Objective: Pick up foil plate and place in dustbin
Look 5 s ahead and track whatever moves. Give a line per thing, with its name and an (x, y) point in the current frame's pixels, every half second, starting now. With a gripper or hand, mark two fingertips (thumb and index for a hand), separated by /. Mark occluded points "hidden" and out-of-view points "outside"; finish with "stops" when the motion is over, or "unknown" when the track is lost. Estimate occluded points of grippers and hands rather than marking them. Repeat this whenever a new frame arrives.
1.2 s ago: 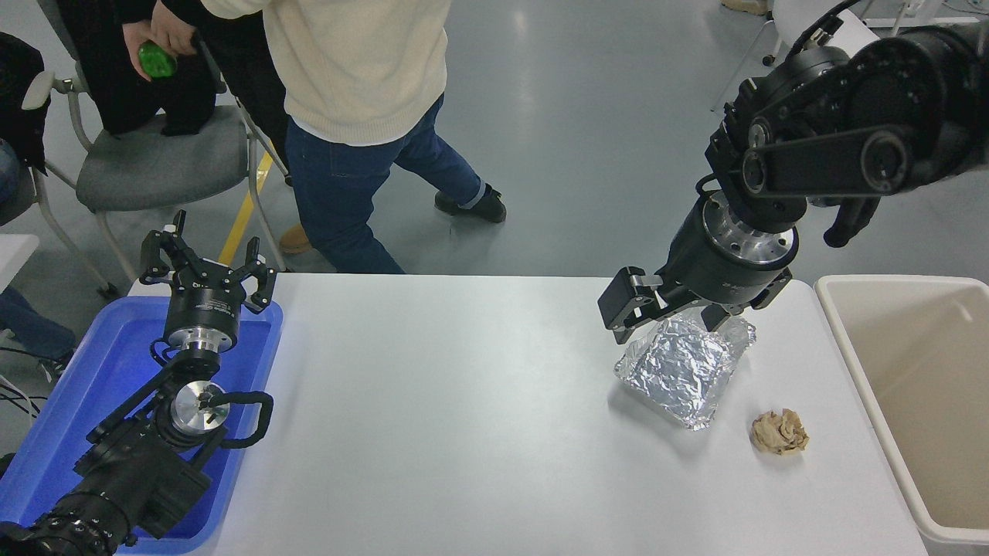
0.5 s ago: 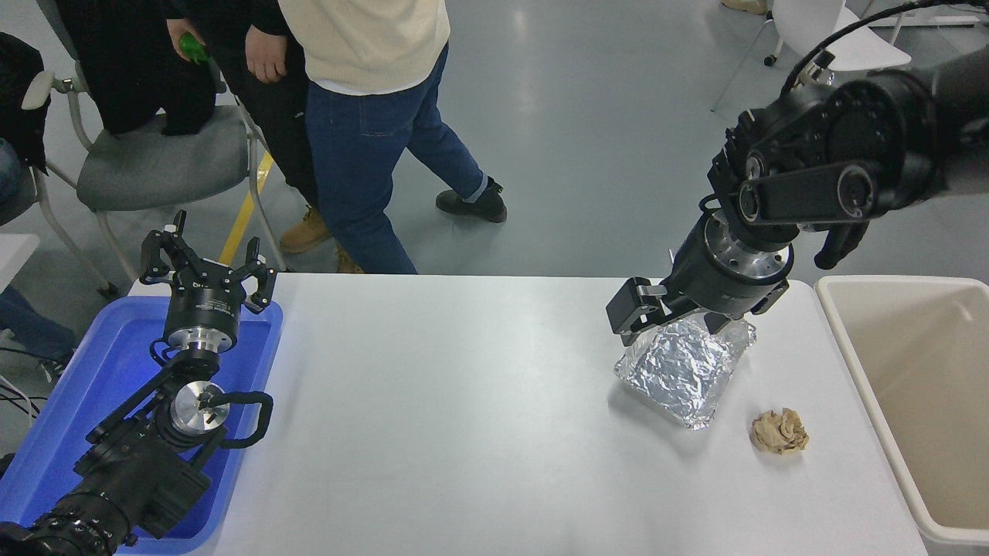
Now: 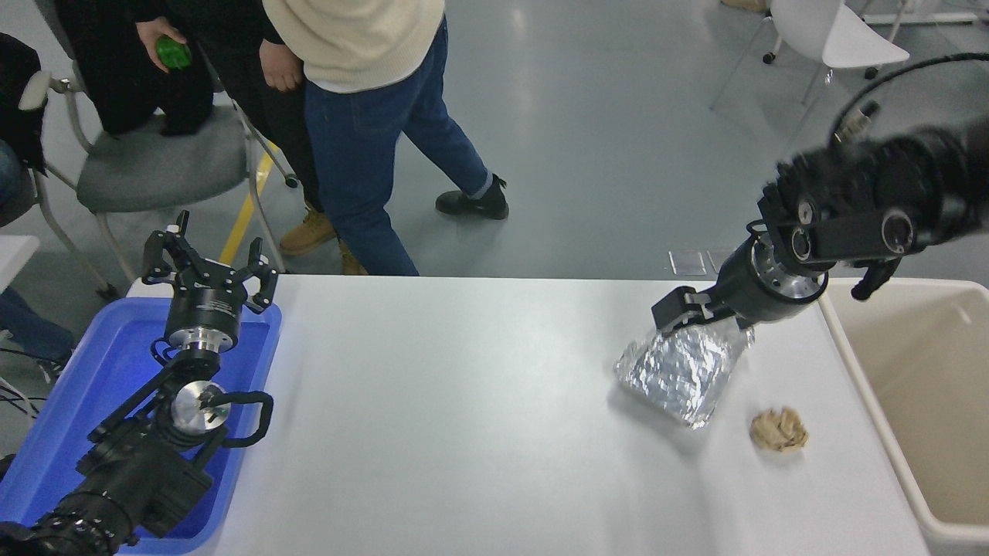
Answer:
silver foil plate: (685, 358) (685, 358) (685, 358) (685, 358) (685, 358) (685, 358) (682, 357) (673, 343) (684, 287) (724, 214) (767, 176)
left hand of person in black: (182, 40)/(165, 71) (187, 31)/(176, 51) (181, 35)/(171, 60) (163, 11)/(168, 38) (171, 9)/(182, 29) (150, 14)/(161, 37) (147, 11)/(156, 34) (155, 4)/(150, 19) outside outside outside
right hand of person in black: (264, 73)/(275, 93) (269, 82)/(278, 99) (273, 73)/(280, 89) (215, 28)/(218, 44) (181, 12)/(192, 26) (146, 3)/(159, 17) (156, 2)/(168, 11) outside outside outside outside
left hand of person in cream sweater: outside outside outside outside outside outside outside outside (419, 42)/(413, 52) (423, 19)/(416, 27) (400, 26)/(394, 33)
right hand of person in cream sweater: outside outside outside outside outside outside outside (542, 71)/(553, 85) (507, 80)/(513, 95) (491, 73)/(498, 89) (462, 75)/(472, 91)
robot's right gripper: (670, 333)/(741, 324) (709, 336)/(775, 347) (692, 347)/(751, 367) (692, 350)/(747, 369) (705, 369)/(761, 387) (717, 373)/(736, 381) (720, 377)/(720, 377) (713, 353)/(713, 353) (720, 292)/(720, 292) (780, 194)/(780, 194) (821, 156)/(821, 156)

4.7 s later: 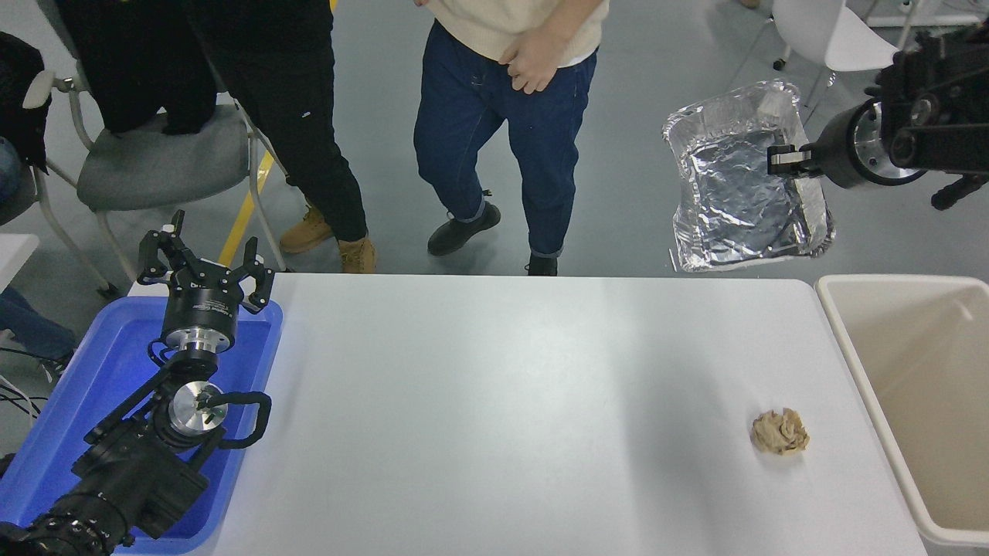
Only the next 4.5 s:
silver foil plate: (746, 179) (784, 174) (877, 207) (978, 295) (970, 367) (957, 389) hidden hidden hidden hidden
left hand of person in black: outside outside (173, 4)/(179, 17) (179, 2)/(167, 11) (176, 9)/(179, 33) (224, 32)/(235, 65) (302, 57)/(297, 77) (315, 63)/(316, 81) (329, 45)/(324, 59) (300, 3)/(294, 15)
right hand of person in black: outside outside outside outside outside (220, 43)/(224, 70) (294, 83)/(303, 100) (320, 82)/(331, 97) (338, 77)/(343, 94) outside
left hand of person in cream sweater: (427, 2)/(419, 6) (378, 45)/(373, 55) (349, 71)/(346, 83) outside outside outside outside outside (415, 42)/(412, 62) (515, 100)/(516, 117)
right hand of person in cream sweater: (501, 62)/(512, 79) (431, 86)/(439, 100) (380, 102)/(390, 113) (393, 97)/(404, 108) (445, 97)/(449, 111) (467, 101)/(470, 115) (434, 99)/(437, 116) (349, 81)/(347, 94) (451, 45)/(453, 60) (686, 80)/(689, 93)
robot's right gripper: (801, 166)/(801, 166) (836, 155)/(836, 155) (949, 185)/(949, 185) outside outside (980, 389)/outside (907, 364)/(976, 389) (813, 356)/(872, 379) (768, 339)/(837, 346) (692, 323)/(771, 319)

